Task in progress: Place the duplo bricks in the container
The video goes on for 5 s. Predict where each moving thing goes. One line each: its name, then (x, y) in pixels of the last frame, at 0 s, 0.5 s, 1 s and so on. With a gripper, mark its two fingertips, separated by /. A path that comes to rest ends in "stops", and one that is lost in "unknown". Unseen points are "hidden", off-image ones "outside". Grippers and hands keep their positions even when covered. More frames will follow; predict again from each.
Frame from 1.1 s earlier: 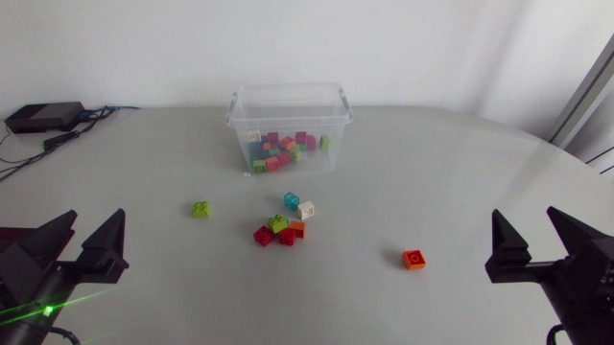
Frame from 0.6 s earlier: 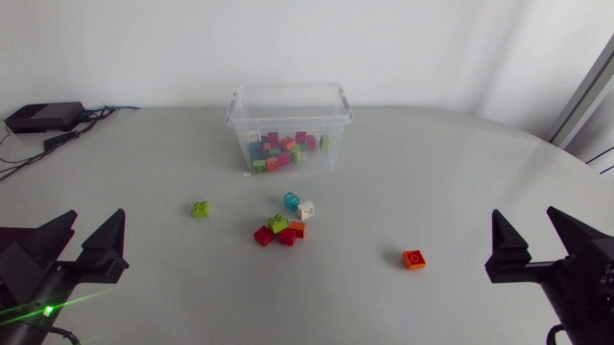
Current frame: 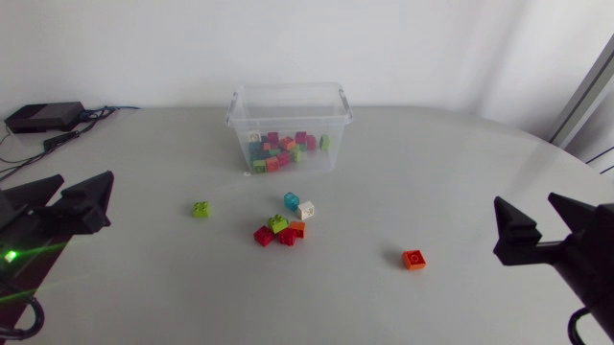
lime green duplo brick: (201, 209) (201, 209) (201, 209) (201, 209) (201, 209) (199, 205) (196, 186) (206, 148) (231, 110) (254, 100) (255, 156)
orange duplo brick: (413, 260) (413, 260) (413, 260) (413, 260) (413, 260) (413, 260) (413, 260) (412, 251) (407, 226) (391, 180) (376, 149)
robot's left gripper: (68, 181)/(121, 179) (124, 199)/(169, 199) (170, 210)/(208, 207) (183, 210)/(217, 207) (188, 215)/(214, 212) (197, 213)/(212, 211) (188, 184)/(202, 182) (202, 151)/(216, 150) (229, 108)/(243, 107) (250, 100)/(264, 99) (229, 95)/(265, 95)
robot's right gripper: (488, 202)/(544, 200) (471, 203)/(523, 202) (445, 219)/(488, 217) (427, 235)/(470, 232) (422, 242)/(465, 237) (420, 253)/(459, 247) (405, 268)/(436, 263) (402, 265)/(417, 261) (398, 227)/(411, 224) (383, 184)/(396, 182) (366, 152)/(379, 150)

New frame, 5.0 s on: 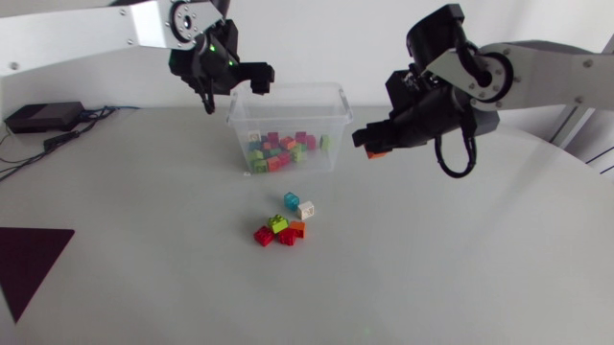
orange duplo brick: (376, 149) (348, 123) (332, 112) hidden hidden (317, 151) stops
lime green duplo brick: (278, 223) (278, 223) (278, 223) (278, 223) (278, 223) (278, 223) (278, 223) (277, 220) (274, 195) (269, 145) (260, 101)
white duplo brick: (305, 210) (305, 210) (305, 210) (305, 210) (305, 210) (305, 210) (305, 210) (311, 208) (319, 205) (319, 205) hidden
robot's left gripper: (229, 95)/(265, 95) (218, 140)/(256, 156) (227, 175)/(260, 197) (235, 188)/(265, 213) (251, 211)/(272, 239) (261, 208)/(277, 231) (264, 216)/(279, 235) (274, 226)/(280, 233) (264, 200)/(269, 206) (260, 153)/(268, 158) (253, 101)/(264, 103)
robot's right gripper: (366, 152)/(379, 150) (341, 125)/(353, 123) (323, 109)/(335, 107) (316, 96)/(327, 94) (307, 90)/(342, 84) (325, 134)/(362, 124) (329, 154)/(367, 142) (330, 171)/(367, 157) (315, 206)/(346, 191) (318, 207)/(340, 188) (312, 214)/(326, 198)

